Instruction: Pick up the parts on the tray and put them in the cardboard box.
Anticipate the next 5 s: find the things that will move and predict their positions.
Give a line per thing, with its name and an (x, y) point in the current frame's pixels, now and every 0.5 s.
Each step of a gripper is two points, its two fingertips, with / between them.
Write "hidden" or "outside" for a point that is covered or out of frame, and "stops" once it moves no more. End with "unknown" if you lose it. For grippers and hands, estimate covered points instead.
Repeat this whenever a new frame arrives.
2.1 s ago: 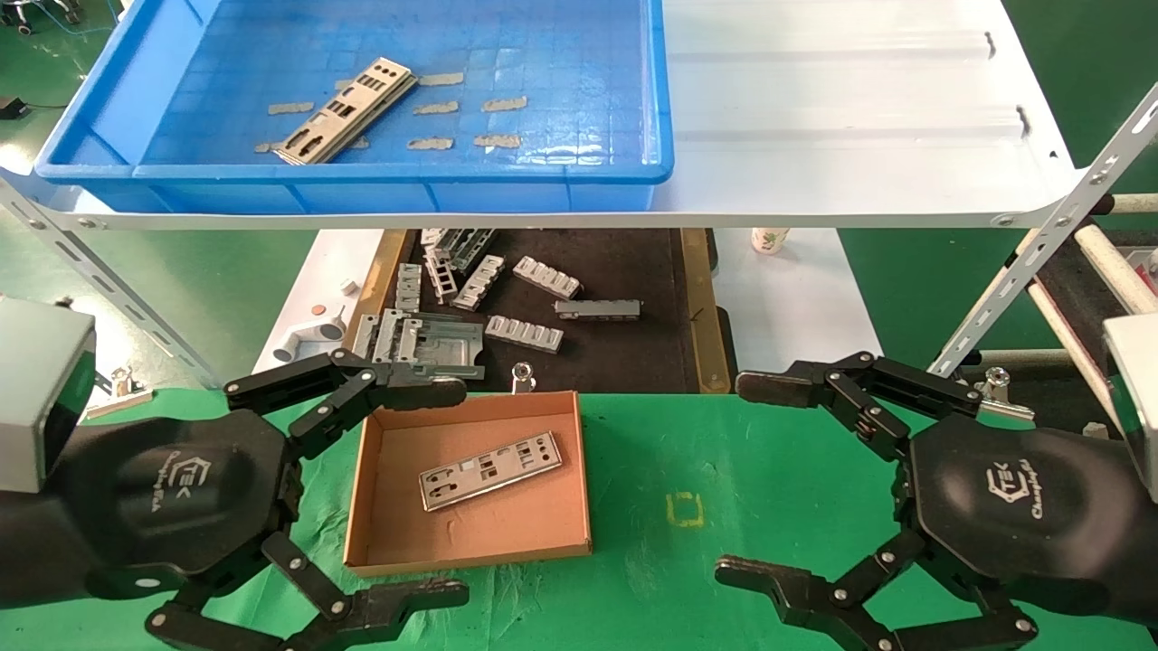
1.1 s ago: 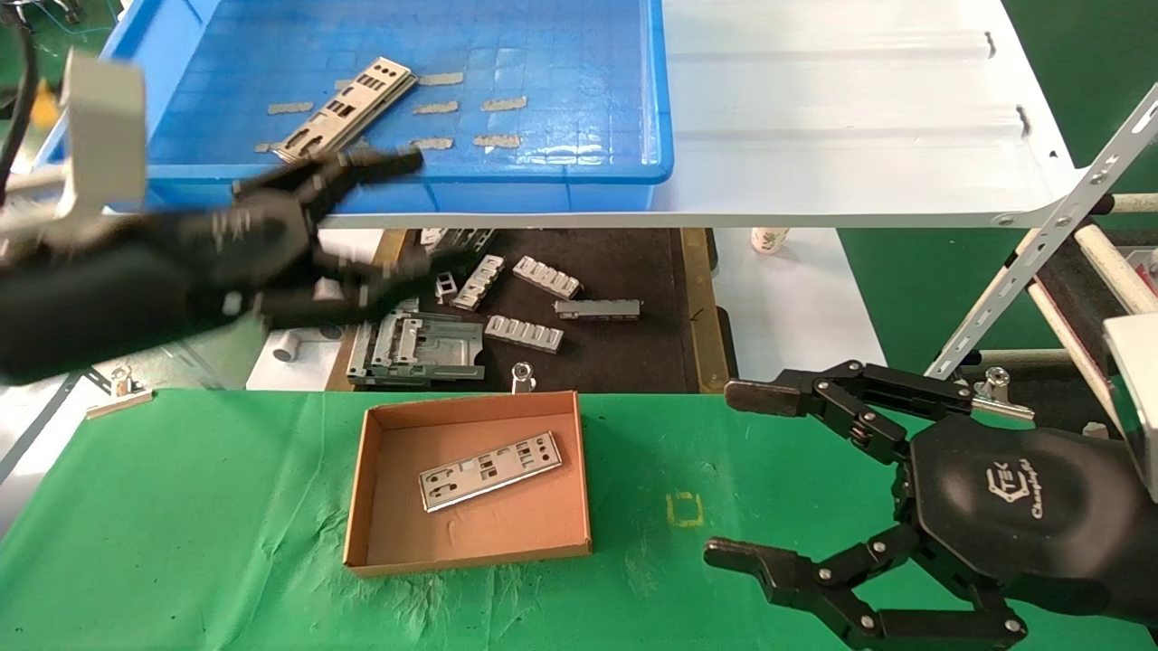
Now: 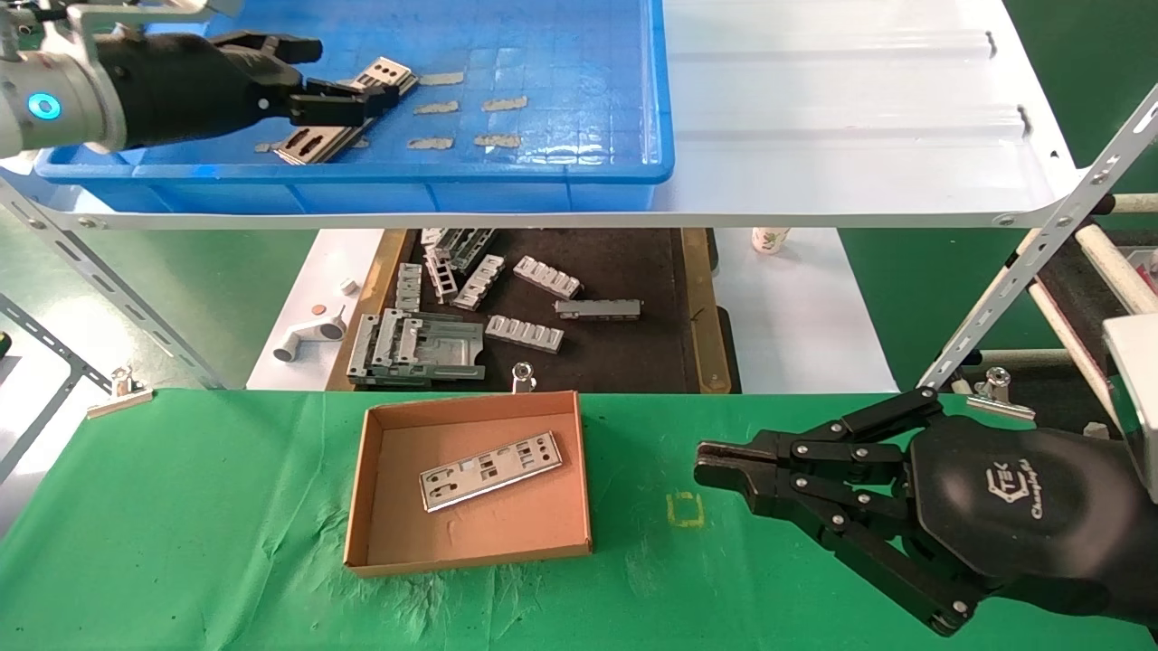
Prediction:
silver metal I/O shield plate: (346, 109) (346, 109) (346, 109) (346, 109) (340, 68) (382, 158) (436, 284) (458, 418) (474, 458) (480, 451) (485, 445)
left gripper: (322, 49)/(398, 92) (331, 63)/(405, 110) (339, 69)/(396, 104) (350, 73)/(387, 96) (348, 28)/(385, 51) (389, 117)/(411, 161) (442, 242)/(442, 313) (487, 389)/(489, 443) (506, 435)/(512, 478) (508, 427)/(517, 467) (514, 420)/(523, 458)

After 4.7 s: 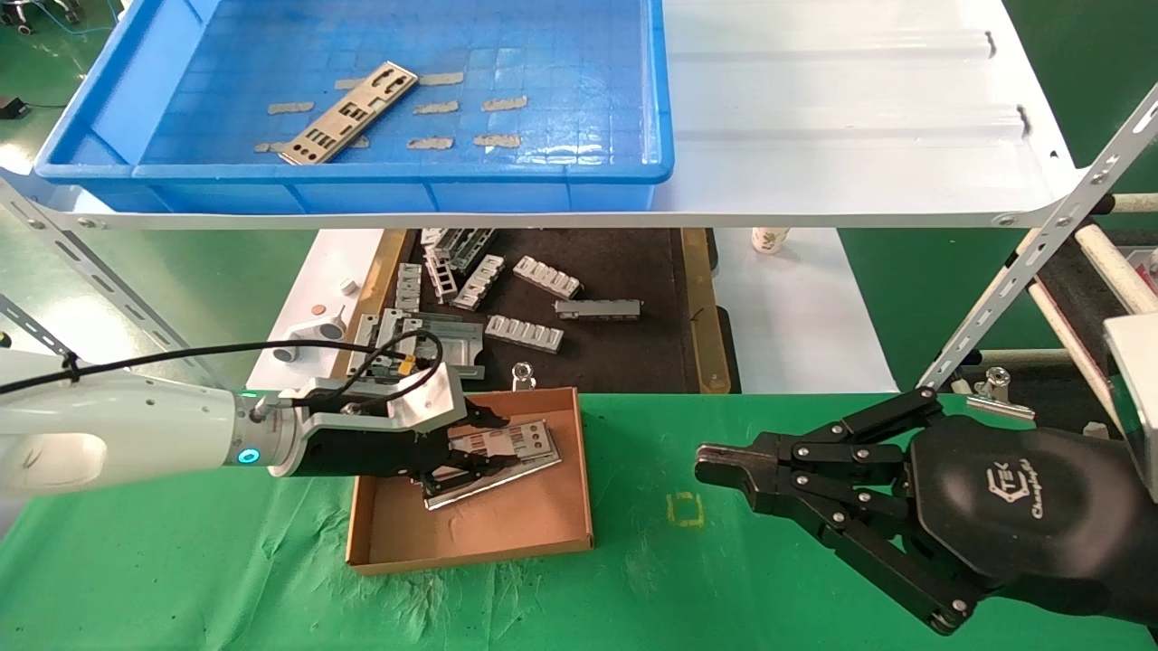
left gripper: (508, 421)/(518, 461) (516, 420)/(525, 458) (517, 426)/(526, 464) (518, 430)/(528, 469) (511, 420)/(526, 476) (511, 394)/(533, 472) (503, 365)/(541, 465) (478, 344)/(534, 466) (461, 344)/(508, 500) (449, 369)/(478, 564) (463, 395)/(464, 605)
right gripper: (698, 454)/(695, 470) (698, 454)/(695, 470) (698, 454)/(695, 470) (698, 454)/(695, 470) (698, 454)/(695, 470) (698, 448)/(694, 475) (702, 433)/(694, 493) (716, 404)/(700, 533) (732, 387)/(712, 562) stops

